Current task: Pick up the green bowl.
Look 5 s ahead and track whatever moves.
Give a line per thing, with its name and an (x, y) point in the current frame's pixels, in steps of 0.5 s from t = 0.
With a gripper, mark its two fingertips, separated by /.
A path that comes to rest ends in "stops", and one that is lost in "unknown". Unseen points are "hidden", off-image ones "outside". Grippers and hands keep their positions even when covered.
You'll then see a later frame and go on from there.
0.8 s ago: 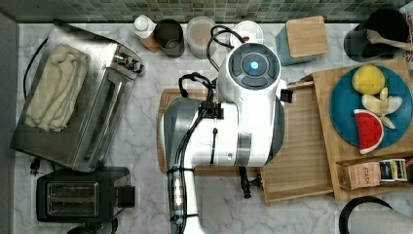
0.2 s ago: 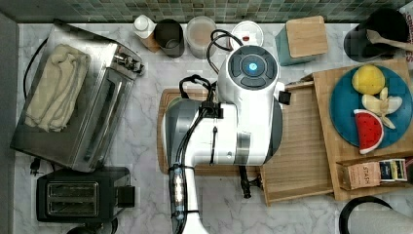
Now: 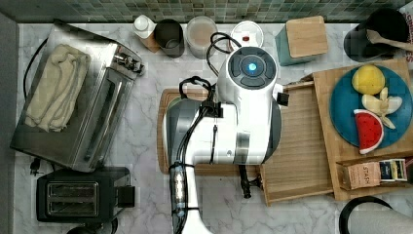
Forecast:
gripper: (226, 117)/(223, 112) (218, 119)/(214, 114) (191, 125)/(189, 120) (174, 139)/(170, 127) (174, 134)/(164, 108) (184, 137)/(176, 110) (190, 140)/(182, 113) (189, 141)/(182, 116) (190, 146)/(183, 121) (188, 143)/(183, 124) (184, 132)/(183, 127)

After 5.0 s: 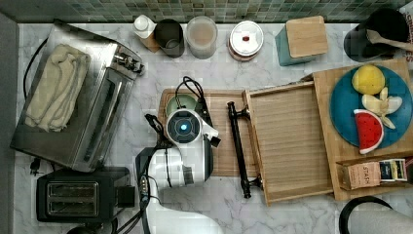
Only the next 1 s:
gripper: (184, 132)/(183, 127) (187, 136)/(185, 132) (191, 148)/(189, 143)

